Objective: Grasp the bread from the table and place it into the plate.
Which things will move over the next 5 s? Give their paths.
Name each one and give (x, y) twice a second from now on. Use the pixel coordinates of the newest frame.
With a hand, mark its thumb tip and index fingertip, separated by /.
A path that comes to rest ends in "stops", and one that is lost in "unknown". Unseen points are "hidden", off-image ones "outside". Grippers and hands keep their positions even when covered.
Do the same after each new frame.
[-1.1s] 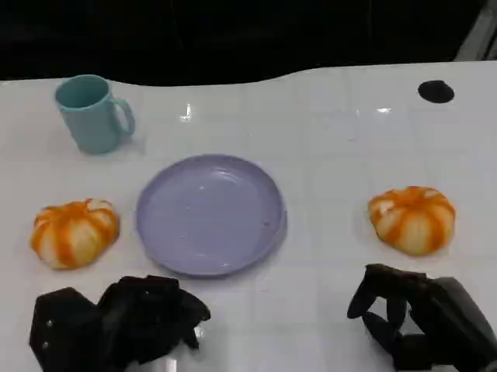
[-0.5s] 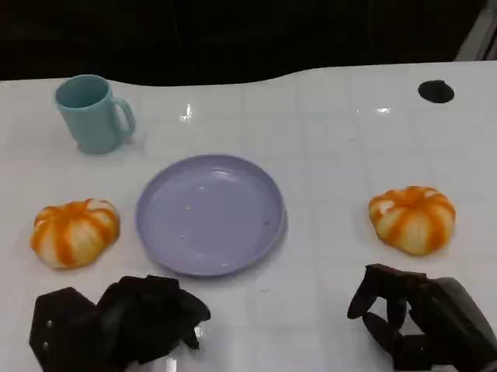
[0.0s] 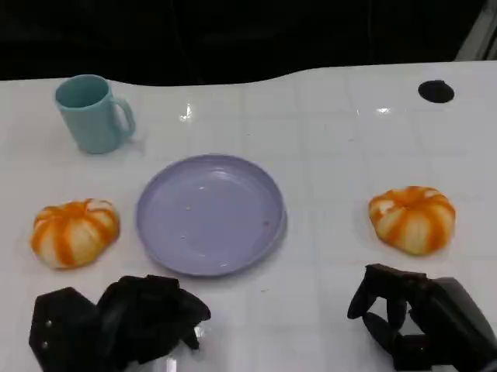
orange striped bread: (412, 220) (412, 220) (412, 220) (412, 220) (412, 220) (412, 220) (412, 220) (414, 212) (381, 203) (348, 193) (312, 185)
right robot hand: (364, 315)/(349, 316) (353, 307)/(333, 295) (364, 296)/(343, 241) (381, 277)/(359, 192) (397, 250)/(376, 163) (399, 261)/(375, 180) (403, 257)/(384, 183) (401, 237)/(387, 208) (370, 231)/(357, 201) (339, 224)/(327, 195) (305, 218)/(293, 190)

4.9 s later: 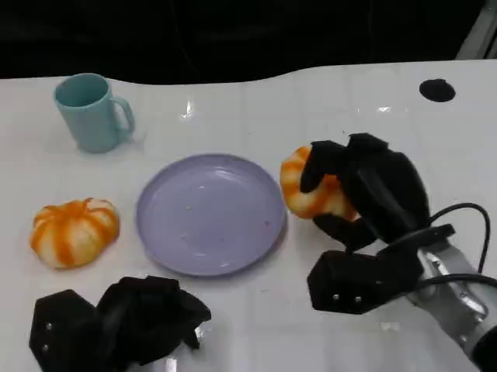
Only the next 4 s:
orange striped bread: (322, 185) (272, 184) (234, 193) (217, 220) stops
left robot hand: (196, 347)/(210, 317) (203, 347)/(215, 318) (207, 348)/(219, 320) (208, 348)/(221, 320) (208, 348)/(221, 320) (208, 348)/(221, 320) (209, 348)/(221, 321) (206, 349)/(218, 320) (201, 351)/(214, 321)
right robot hand: (315, 219)/(303, 190) (266, 217)/(254, 189) (231, 222)/(212, 189) (225, 229)/(197, 164) (248, 248)/(220, 165) (296, 275)/(267, 208) (336, 289)/(315, 273) (363, 305)/(346, 311) (369, 310)/(352, 315)

